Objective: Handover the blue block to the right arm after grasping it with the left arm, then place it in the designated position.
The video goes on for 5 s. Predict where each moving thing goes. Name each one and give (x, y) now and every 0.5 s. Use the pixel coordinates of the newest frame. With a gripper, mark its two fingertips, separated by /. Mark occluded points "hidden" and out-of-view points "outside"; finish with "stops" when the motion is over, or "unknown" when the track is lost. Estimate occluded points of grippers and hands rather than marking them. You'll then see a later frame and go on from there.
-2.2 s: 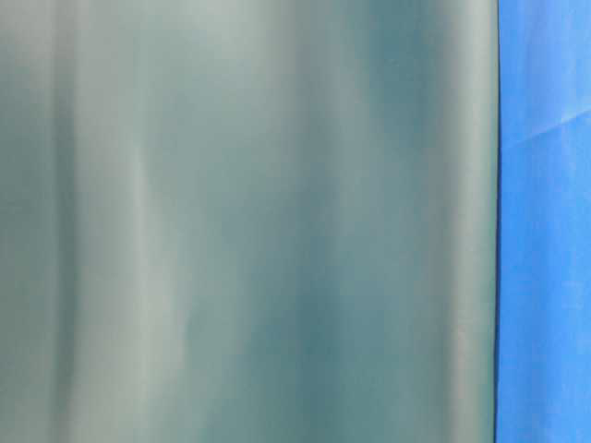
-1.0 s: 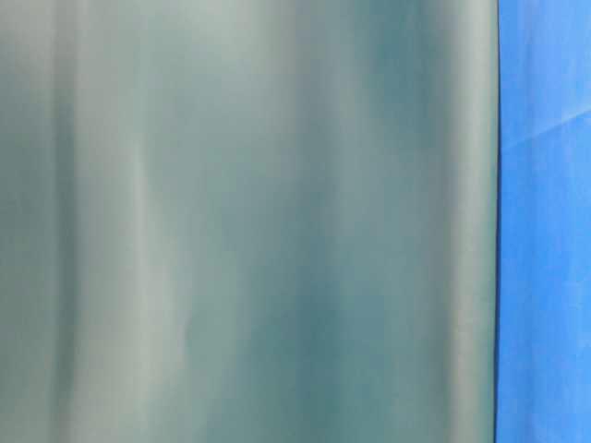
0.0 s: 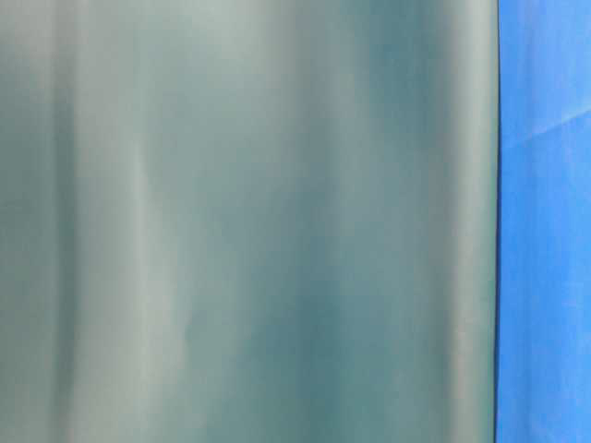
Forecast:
left gripper: outside (248, 311)/(257, 313) (251, 138)/(265, 163) (282, 96)/(292, 128) (379, 107)/(371, 139) (400, 107)/(386, 139) (400, 104)/(387, 137) (414, 100)/(398, 134) (442, 96)/(424, 131) (589, 98)/(589, 132) (589, 102)/(589, 135)

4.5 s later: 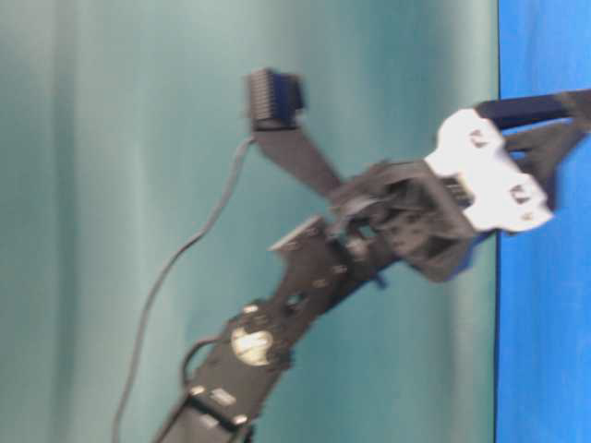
blue block: hidden hidden hidden hidden (479, 137) (327, 141) (248, 149) (245, 150) (244, 156) (161, 207) (109, 241)
left gripper: (589, 98)/(589, 132) (589, 102)/(589, 135) (589, 106)/(589, 137) (585, 112)/(581, 141) (524, 130)/(507, 154) (365, 132)/(358, 156) (282, 137)/(286, 161) (280, 138)/(283, 162) (278, 143)/(282, 167) (183, 185)/(206, 199) (123, 215)/(158, 220)

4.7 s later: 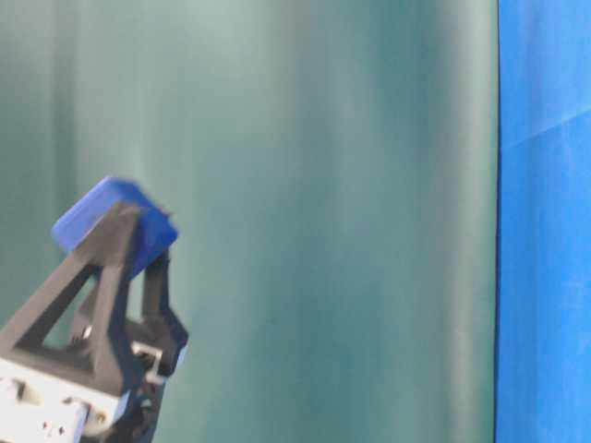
blue block: (115, 231) (106, 247) (98, 262) (92, 275) stops
left gripper: (130, 205)/(163, 212) (119, 221)/(155, 224) (108, 237)/(147, 235) (100, 249)/(141, 245) (101, 249)/(142, 245) (102, 249)/(142, 245) (102, 249)/(142, 245) (102, 249)/(142, 245) (103, 250)/(143, 245) stops
right gripper: outside outside outside outside outside outside outside outside outside (176, 67)/(66, 98) (172, 174)/(56, 202)

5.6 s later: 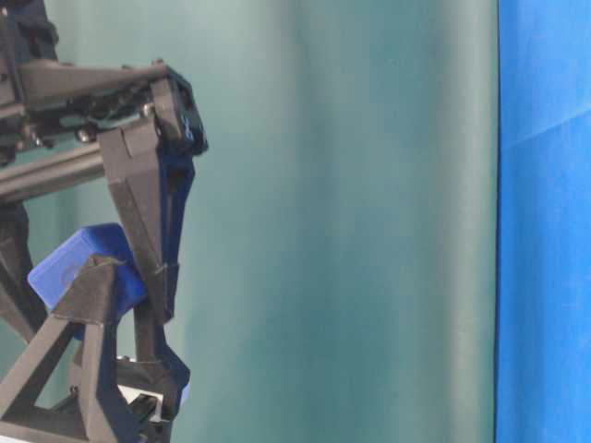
blue block: (90, 280) (89, 283) (55, 271) (50, 272) (45, 272) (43, 258) (46, 239) (8, 97) (7, 57) (43, 54) (75, 50)
left gripper: (105, 257)/(146, 251) (104, 260)/(145, 255) (76, 258)/(120, 253) (94, 263)/(139, 254) (111, 267)/(158, 255) (112, 268)/(162, 255) (113, 269)/(163, 256) (114, 273)/(164, 258) stops
right gripper: (166, 320)/(42, 345) (165, 324)/(42, 348) (130, 304)/(31, 327) (123, 301)/(32, 325) (117, 298)/(33, 323) (113, 284)/(31, 310) (116, 268)/(35, 293) (66, 137)/(5, 150) (62, 98)/(6, 108) (71, 83)/(54, 111) (90, 83)/(110, 102)

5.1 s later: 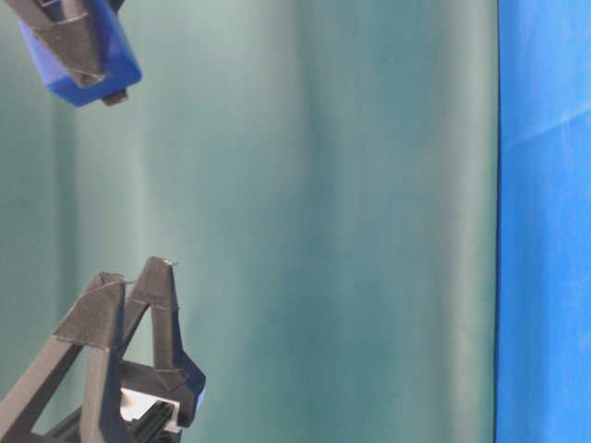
blue block: (79, 50) (89, 48) (89, 48) (89, 48) (89, 48) (134, 26) (198, 0) (203, 0) (214, 0) (341, 25) (525, 93)
right gripper: (92, 83)/(117, 101) (102, 81)/(125, 98) (102, 81)/(126, 98) (103, 81)/(126, 98) (103, 81)/(126, 98) (157, 57)/(173, 71) (229, 9)/(240, 20) (232, 5)/(243, 16) (244, 5)/(253, 17) (389, 37)/(377, 56) (555, 110)/(552, 125)

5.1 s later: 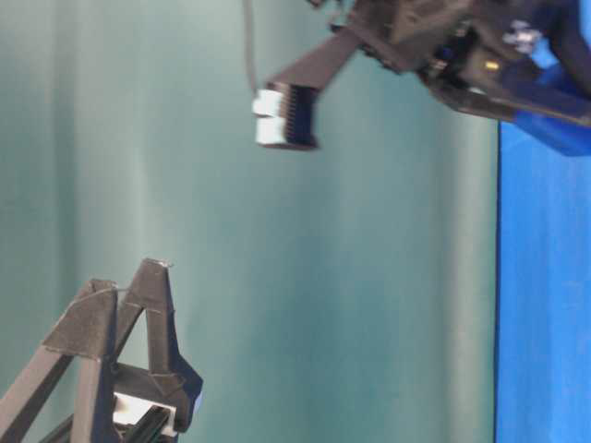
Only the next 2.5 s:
blue block: (565, 108) (589, 128) (589, 131) hidden hidden hidden
right gripper: (589, 126)/(589, 140) (589, 144)/(589, 157) (589, 147)/(589, 161) (560, 137)/(557, 153) (482, 112)/(472, 126) (404, 87)/(387, 99)

